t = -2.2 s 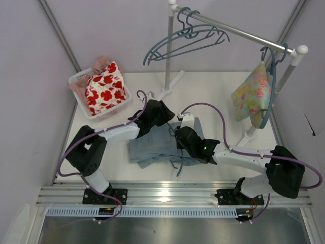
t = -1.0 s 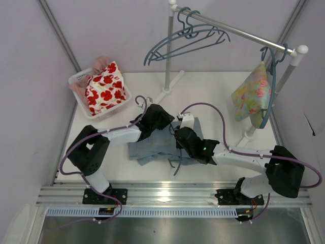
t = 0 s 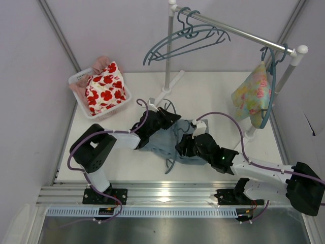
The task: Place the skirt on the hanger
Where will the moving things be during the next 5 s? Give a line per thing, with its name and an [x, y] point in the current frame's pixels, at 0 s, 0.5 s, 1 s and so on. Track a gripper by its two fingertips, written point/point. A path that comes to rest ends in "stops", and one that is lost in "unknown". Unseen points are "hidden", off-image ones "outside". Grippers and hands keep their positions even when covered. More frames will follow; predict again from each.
blue denim skirt: [176, 141] [174, 141] [174, 141] [175, 141] [176, 140] [183, 138] [186, 137] [189, 138] [192, 140] stops
teal plastic hanger: [174, 135] [173, 135] [172, 136] [171, 137] [173, 137] [182, 136] [185, 136] [189, 136] [189, 132] [191, 130] [194, 131]
robot's left gripper: [180, 116]/[180, 116] [176, 116]/[177, 116] [174, 118]/[174, 117] [174, 116]/[174, 115] [171, 116]/[172, 112] [149, 118]/[158, 114] [148, 135]/[152, 134] [146, 142]/[149, 141] [151, 147]/[153, 146] stops
robot's right gripper: [176, 146]/[183, 145] [170, 146]/[179, 144] [166, 151]/[176, 147] [167, 147]/[176, 145] [172, 144]/[173, 144] [183, 143]/[184, 143] [185, 143]/[186, 143] [192, 141]/[192, 141] [191, 137]/[192, 138] [198, 135]/[198, 135] [203, 138]/[204, 138]

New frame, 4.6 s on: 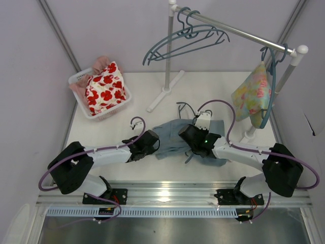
blue denim skirt: [191, 141] [192, 143] [187, 138] [183, 130] [181, 128] [182, 125] [178, 123] [175, 121] [184, 119] [183, 125] [182, 123]
teal plastic hanger: [192, 130] [194, 131] [193, 124] [189, 111] [185, 104] [185, 101] [186, 100] [188, 98] [194, 96] [191, 99] [189, 99]
robot's left gripper: [149, 148]/[151, 147] [149, 148]/[151, 147] [151, 144]/[155, 144] [152, 114]/[167, 118] [155, 107]/[169, 114] [167, 111]/[171, 114] [164, 112]/[164, 112] [158, 118]/[158, 118] [158, 118]/[167, 121] [161, 82]/[174, 84] [177, 87]/[189, 82]
robot's right gripper: [198, 135]/[199, 135] [203, 138]/[204, 138] [200, 128]/[201, 128] [198, 117]/[198, 117] [197, 110]/[197, 110] [196, 107]/[197, 106] [199, 104]/[200, 103] [203, 101]/[204, 100] [205, 100]/[206, 99] [202, 105]/[203, 105] [201, 102]/[202, 101]

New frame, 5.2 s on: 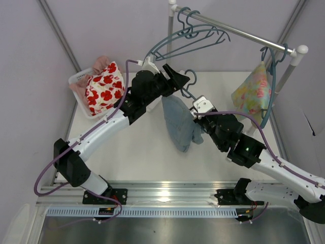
blue denim skirt: [181, 122] [176, 116] [178, 117] [179, 118] [179, 120] [190, 113] [210, 96] [222, 86] [226, 79] [235, 81] [237, 82]
teal plastic hanger: [188, 99] [187, 98] [189, 103] [189, 104] [190, 106] [202, 98] [223, 78] [236, 64] [244, 57] [252, 61] [254, 62]
white and chrome clothes rack: [226, 74] [226, 74] [226, 74] [226, 74] [226, 74] [226, 74] [226, 74] [227, 73] [227, 72] [231, 71] [233, 70]
pastel floral garment: [252, 96] [252, 96] [252, 96] [252, 96] [252, 96] [252, 96] [252, 96] [253, 95] [255, 94] [261, 90] [263, 89]
robot's left gripper: [179, 84]/[189, 79] [189, 76]/[189, 76] [191, 86]/[191, 86] [191, 86]/[191, 86] [191, 88]/[191, 87] [185, 91]/[191, 81] [154, 101]/[168, 94] [145, 114]/[159, 110] [140, 120]/[155, 117] [134, 122]/[150, 117] [136, 120]/[153, 116]
robot's right gripper: [199, 103]/[199, 103] [199, 105]/[200, 104] [201, 107]/[209, 104] [194, 120]/[203, 116] [194, 115]/[195, 115] [203, 107]/[204, 107] [224, 84]/[225, 84] [232, 64]/[233, 64] [239, 60]/[240, 61] [247, 63]/[248, 64] [241, 64]/[250, 67]

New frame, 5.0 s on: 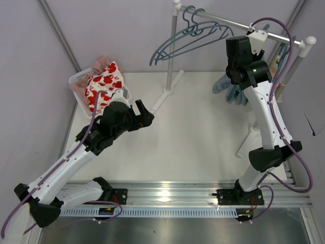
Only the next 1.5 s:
blue denim skirt: [237, 82] [232, 94] [235, 89] [234, 84]
teal plastic hanger: [254, 62] [249, 70] stops
robot's left gripper: [136, 120]/[153, 116] [133, 112]/[151, 111] [111, 111]/[128, 105] [96, 120]/[113, 112]
robot's right gripper: [241, 64]/[250, 67] [225, 56]/[250, 60] [166, 97]/[184, 88] [165, 122]/[180, 115]

